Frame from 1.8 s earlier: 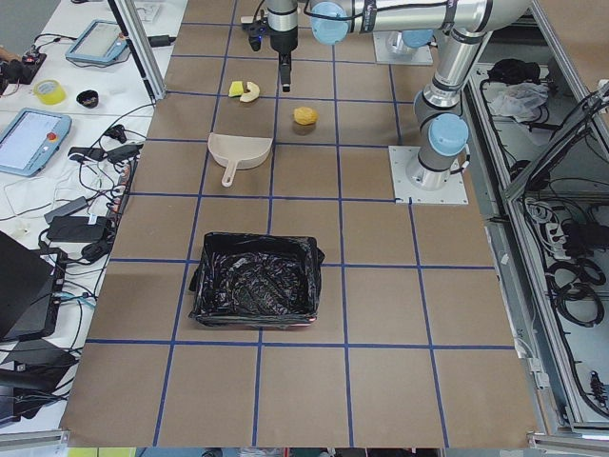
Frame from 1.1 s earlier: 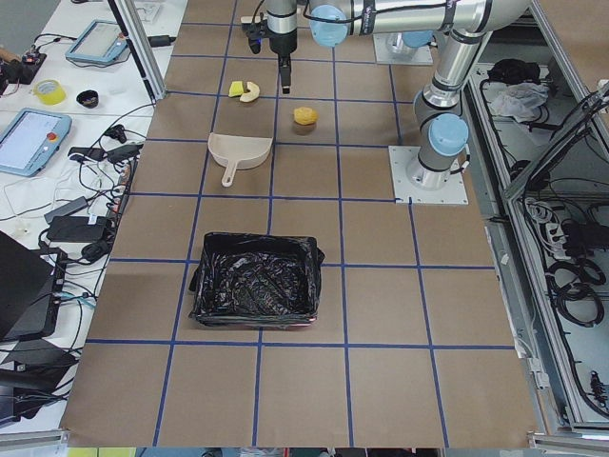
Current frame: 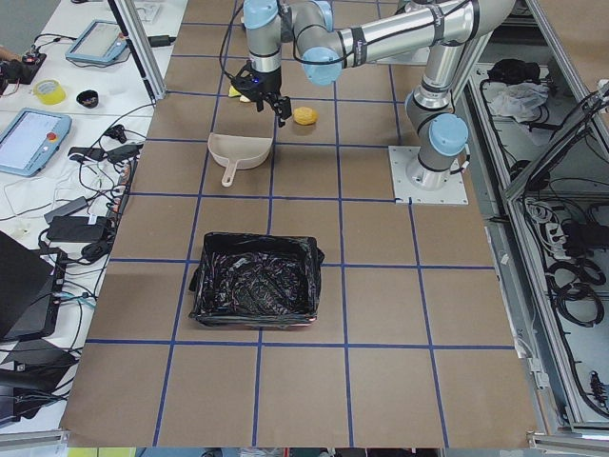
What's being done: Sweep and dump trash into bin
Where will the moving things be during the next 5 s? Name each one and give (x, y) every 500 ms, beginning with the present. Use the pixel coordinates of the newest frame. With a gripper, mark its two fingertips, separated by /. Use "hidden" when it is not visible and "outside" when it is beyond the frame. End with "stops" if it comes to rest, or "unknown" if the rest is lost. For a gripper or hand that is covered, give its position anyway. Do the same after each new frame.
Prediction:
beige dustpan: (239, 154) (239, 154) (239, 154) (239, 154) (239, 154) (239, 154) (239, 154) (239, 154) (239, 154) (236, 145) (234, 135)
robot's left gripper: (280, 127)/(260, 113) (269, 143)/(243, 136) (250, 158)/(222, 155) (232, 167)/(205, 165) (240, 175)/(214, 175) (247, 177)/(221, 176) (234, 179)/(208, 176) (243, 182)/(219, 179) (236, 184)/(226, 183) (231, 179)/(221, 179) (224, 158)/(215, 157)
robot's right gripper: outside outside outside outside outside (285, 6)/outside (287, 13)/(284, 1) (293, 19)/(290, 8) stops

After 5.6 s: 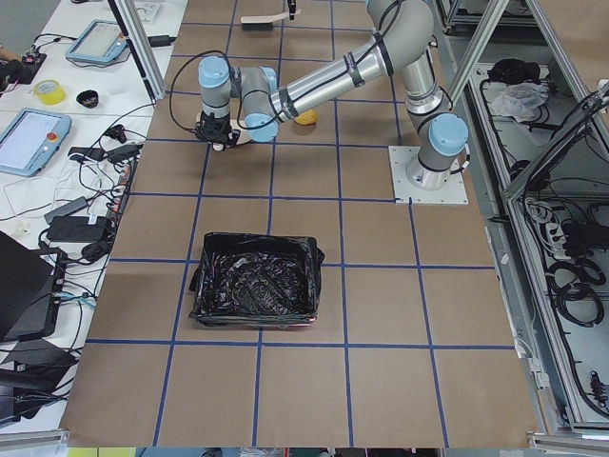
beige dustpan: (231, 124) (232, 119) (233, 115) (235, 115) (236, 114) (237, 112) (238, 110) (238, 110) (238, 111) (236, 115) (234, 119)
beige brush with black bristles: (266, 20) (261, 15) (255, 17) (247, 31) (250, 49) (255, 65) hidden hidden hidden hidden hidden
robot's left gripper: (224, 150)/(215, 149) (225, 145)/(216, 143) (227, 144)/(218, 142) (231, 144)/(223, 143) (233, 142)/(224, 141) (233, 140)/(224, 138) (234, 137)/(226, 135) (235, 137)/(227, 136) (235, 137)/(227, 135) (230, 140)/(222, 138) (229, 141)/(220, 139)
robot's right gripper: (291, 21)/(290, 18) (289, 20)/(289, 17) (279, 14)/(279, 11) (272, 28)/(272, 25) (273, 56)/(274, 53) (283, 75)/(284, 71) (284, 86)/(285, 82) (283, 94)/(284, 90) (283, 83)/(283, 79) (286, 61)/(286, 57) (306, 58)/(306, 54)

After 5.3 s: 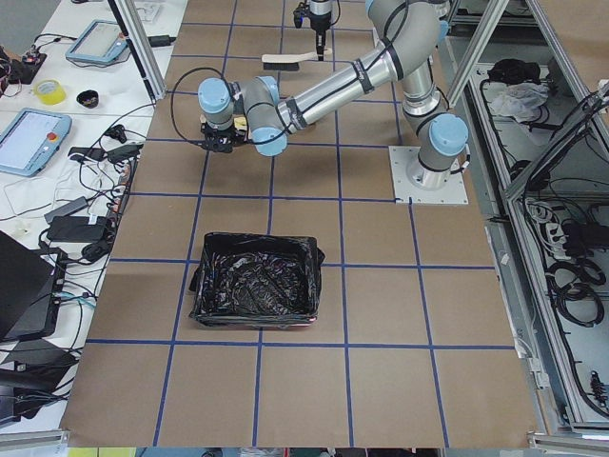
beige dustpan: (233, 121) (238, 129) (242, 136) (242, 137) (242, 139) (243, 140) (243, 140) (242, 138) (242, 136) (250, 134) (269, 130)
beige brush with black bristles: (290, 61) (295, 64) (301, 68) (308, 73) (314, 78) (319, 82) (319, 82) (319, 83) (319, 83) (319, 84) hidden
yellow sponge: (238, 126) (242, 135) (245, 142) (247, 142) (248, 142) (249, 142) (249, 142) (249, 139) (249, 137) (257, 134) (279, 129)
pale curved pastry: (245, 121) (248, 130) (251, 136) (253, 136) (255, 136) (256, 136) (256, 136) (256, 133) (256, 130) (264, 127) (285, 124)
robot's left gripper: (231, 143)/(221, 142) (235, 155)/(226, 153) (239, 167)/(231, 166) (239, 169)/(235, 168) (246, 174)/(233, 171) (246, 162)/(228, 159) (243, 164)/(224, 163) (249, 168)/(232, 168) (244, 167)/(235, 167) (249, 158)/(239, 158) (271, 158)/(262, 157)
robot's right gripper: (320, 62)/(321, 58) (326, 68)/(327, 64) (335, 73)/(335, 69) (345, 79)/(346, 75) (349, 84)/(350, 80) (349, 86)/(350, 81) (349, 86)/(350, 82) stops

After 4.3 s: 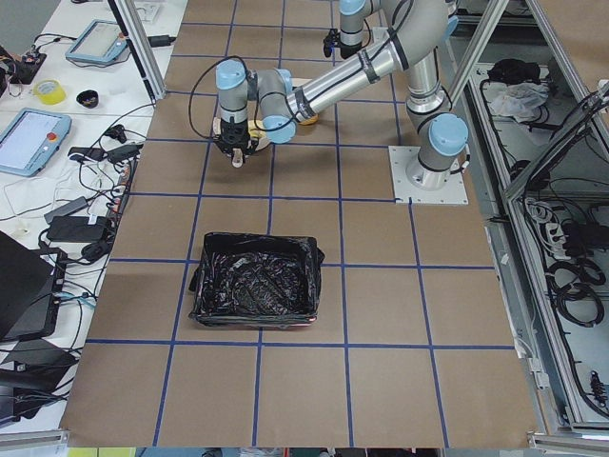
beige dustpan: (242, 135) (262, 132) (278, 136) (291, 144) (296, 140) (300, 135) (302, 129) (295, 123) (288, 117) (275, 115) (259, 122)
beige brush with black bristles: (319, 84) hidden hidden hidden hidden hidden (322, 103) (316, 89) (310, 74) (297, 55) (277, 30)
yellow sponge: (248, 135) (270, 131) hidden hidden hidden hidden hidden hidden hidden (288, 116) (273, 123)
pale curved pastry: (256, 129) (277, 125) hidden hidden hidden hidden (320, 125) (313, 119) (307, 113) (295, 111) (280, 118)
orange bread roll: (305, 116) hidden hidden (305, 116) (301, 117) (296, 118) (291, 118) (283, 114) (274, 110) (261, 109) (243, 117)
robot's left gripper: (244, 162)/(234, 161) (264, 157)/(255, 157) (279, 162)/(269, 162) (296, 170)/(287, 170) (306, 168)/(297, 168) (309, 159)/(300, 158) (307, 153)/(298, 153) (301, 148)/(292, 147) (298, 150)/(289, 149) (280, 147)/(270, 147) (264, 157)/(254, 157)
robot's right gripper: (349, 88)/(350, 84) (350, 89)/(351, 84) (356, 91)/(356, 86) (362, 96)/(362, 91) (358, 99)/(359, 94) (351, 109)/(351, 105) (352, 112)/(353, 107) (350, 101)/(351, 96) (346, 82)/(347, 77) (329, 59)/(330, 54) (304, 28)/(304, 24)

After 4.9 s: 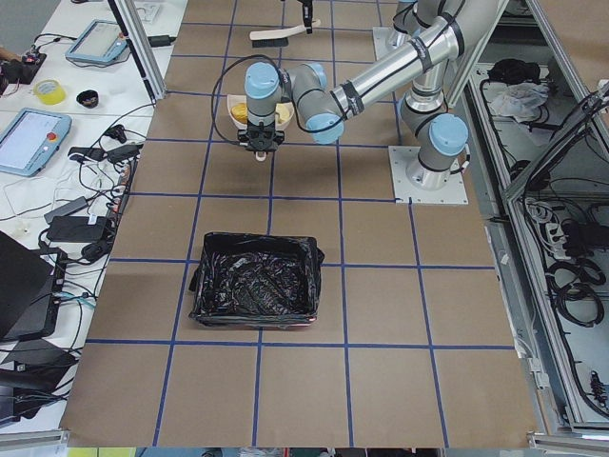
beige dustpan: (261, 117) (256, 134) (250, 158) (244, 196) (237, 234) (243, 257) (252, 277) (258, 290) (262, 298) (266, 306) (256, 305)
beige brush with black bristles: (280, 35) (270, 16) (263, 4) (260, 7) (256, 10) (257, 13) (258, 17) (258, 18) stops
yellow sponge: (274, 117) (269, 137) (263, 162) (253, 198) (243, 234) (247, 257) (253, 277) (258, 288) (260, 293) (263, 298) (247, 293)
pale curved pastry: (281, 113) (277, 132) (272, 156) (263, 192) (255, 228) (259, 250) (266, 270) (273, 280) (278, 284) (284, 289) (282, 279)
orange bread roll: (245, 111) (238, 130) (233, 142) hidden hidden hidden hidden hidden hidden (273, 260) (273, 259)
robot's left gripper: (266, 152)/(256, 152) (260, 173)/(250, 173) (251, 200)/(240, 200) (234, 236)/(222, 236) (228, 279)/(214, 279) (239, 311)/(225, 310) (240, 333)/(226, 331) (228, 344)/(213, 342) (237, 354)/(222, 352) (243, 343)/(228, 341) (225, 328)/(209, 326)
robot's right gripper: (311, 37)/(311, 33) (295, 7)/(295, 3) outside outside (282, 7)/(282, 4) (278, 14)/(278, 11) (279, 18)/(279, 14) (285, 18)/(286, 15) stops

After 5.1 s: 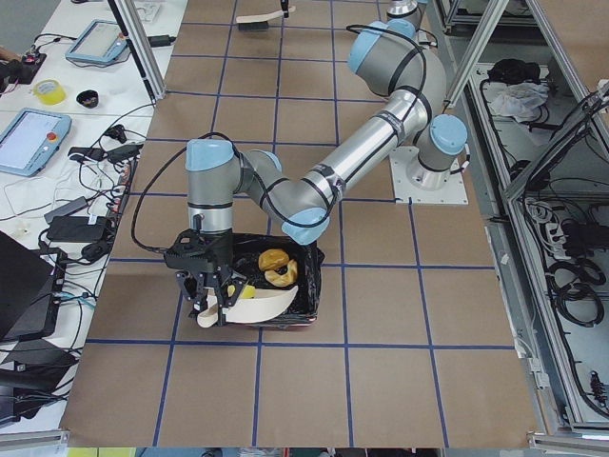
beige dustpan: (252, 305) (249, 299) (254, 298) (262, 300) (268, 300) (246, 288) (224, 276) (209, 256) (207, 223) (214, 194) (227, 173)
yellow sponge: (242, 291) (242, 286) (248, 285) (257, 287) (264, 290) (256, 298) (247, 305) (241, 310) stops
robot's left gripper: (221, 326)/(206, 324) (216, 316)/(201, 314) (217, 304)/(204, 302) (220, 305)/(210, 304) (221, 307)/(210, 306) (198, 304)/(183, 303) (189, 285)/(173, 281) (172, 242)/(157, 238) (164, 215)/(149, 209) (180, 195)/(166, 190) (200, 192)/(187, 188)
robot's right gripper: (286, 19)/(286, 16) (286, 19)/(286, 17) (284, 19)/(284, 14) (281, 17)/(282, 8) (277, 6)/outside outside outside outside stops

